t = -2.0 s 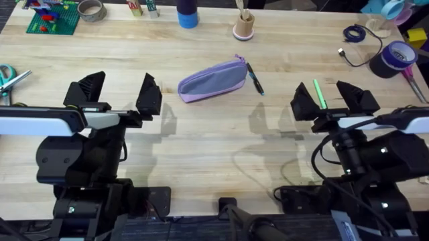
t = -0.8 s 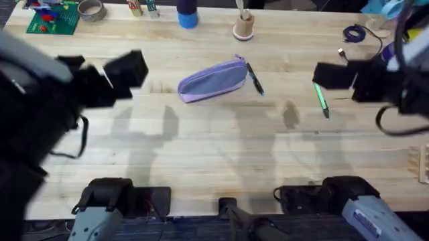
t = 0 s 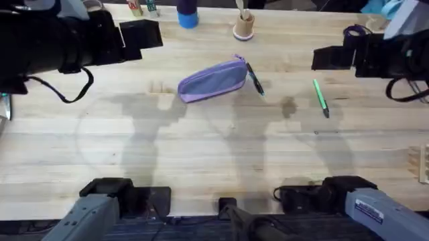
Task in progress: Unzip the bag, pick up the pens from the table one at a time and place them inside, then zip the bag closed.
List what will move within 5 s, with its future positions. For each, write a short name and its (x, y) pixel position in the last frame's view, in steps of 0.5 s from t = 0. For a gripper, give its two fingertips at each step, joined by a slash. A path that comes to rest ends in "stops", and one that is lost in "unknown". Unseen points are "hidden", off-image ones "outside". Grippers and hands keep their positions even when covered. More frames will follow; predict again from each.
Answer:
robot's left gripper: (110, 44)/(151, 37) (133, 44)/(170, 62) (150, 38)/(177, 73) (154, 47)/(178, 79) (168, 63)/(183, 90) (182, 70)/(193, 92) (185, 74)/(195, 94) (190, 83)/(190, 83) stops
robot's right gripper: (319, 64)/(358, 64) (319, 60)/(359, 61) (319, 60)/(359, 61) (319, 60)/(359, 61) (319, 60)/(359, 61) (319, 60)/(359, 61) (319, 60)/(359, 61) (320, 55)/(359, 56) (290, 39)/(322, 42) (253, 31)/(281, 30) (252, 30)/(280, 30)

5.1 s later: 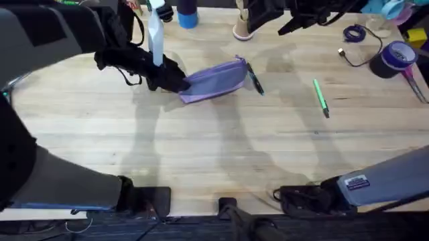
robot's right gripper: (251, 29)/(280, 31) (248, 26)/(276, 28) (231, 48)/(256, 48) (229, 60)/(249, 61) (239, 60)/(241, 60) (241, 60)/(241, 60) (243, 53)/(243, 53) (243, 53)/(243, 53) (214, 61)/(214, 61) (191, 63)/(191, 63) (175, 67)/(176, 67)

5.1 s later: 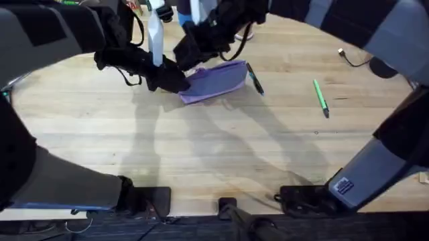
robot's left gripper: (190, 83)/(190, 83) (190, 83)/(190, 83) (189, 82)/(191, 85) (185, 74)/(195, 94) (171, 50)/(187, 71) (145, 11)/(174, 50) (136, 5)/(169, 49) (136, 5)/(169, 49) (137, 7)/(170, 50) (138, 14)/(170, 56) (138, 14)/(170, 56)
robot's right gripper: (183, 67)/(183, 67) (204, 59)/(209, 58) (213, 55)/(238, 41) (220, 53)/(245, 36) (227, 42)/(247, 13) (230, 50)/(229, 11) (222, 48)/(220, 39) (225, 51)/(225, 51) (222, 65)/(222, 65) (220, 64)/(220, 64) (218, 72)/(218, 72)

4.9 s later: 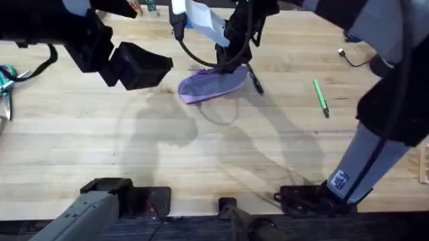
robot's right gripper: (219, 71)/(219, 71) (218, 77)/(218, 77) (220, 88)/(215, 63) (222, 82)/(221, 56) (255, 58)/(260, 21) (275, 39)/(304, 20) (275, 35)/(307, 22) (315, 28)/(356, 21) (323, 65)/(359, 65) (311, 92)/(341, 96) (306, 91)/(334, 96)

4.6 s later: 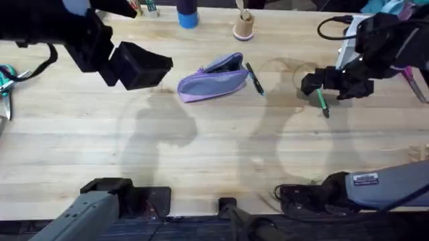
green pen: (321, 98) (321, 97) (321, 96) (320, 94) (309, 58) (280, 47) (243, 54) (225, 65) (224, 71) (222, 74) (221, 75)
robot's right gripper: (309, 93)/(338, 97) (305, 90)/(332, 96) (313, 91)/(324, 94) (322, 92)/(322, 92) (320, 52)/(320, 52) (273, 37)/(273, 37) (234, 55)/(234, 55) (219, 70)/(219, 70) (218, 73)/(218, 73) (223, 87)/(210, 58) (222, 86)/(210, 56)

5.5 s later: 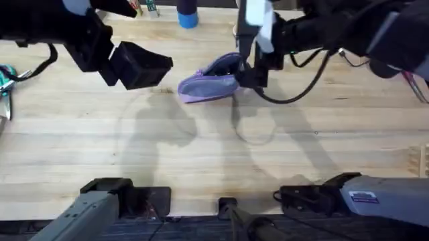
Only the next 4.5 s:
black pen with blue tip: (255, 79) (255, 79) (255, 79) (255, 79) (255, 79) (255, 79) (255, 79) (255, 79) (259, 77) (263, 74)
robot's right gripper: (234, 74)/(237, 37) (252, 65)/(271, 28) (265, 60)/(297, 40) (266, 59)/(299, 40) (262, 68)/(291, 55) (252, 82)/(276, 71) (249, 90)/(269, 80) (250, 90)/(268, 81) (261, 84)/(261, 84) (263, 84)/(263, 84)

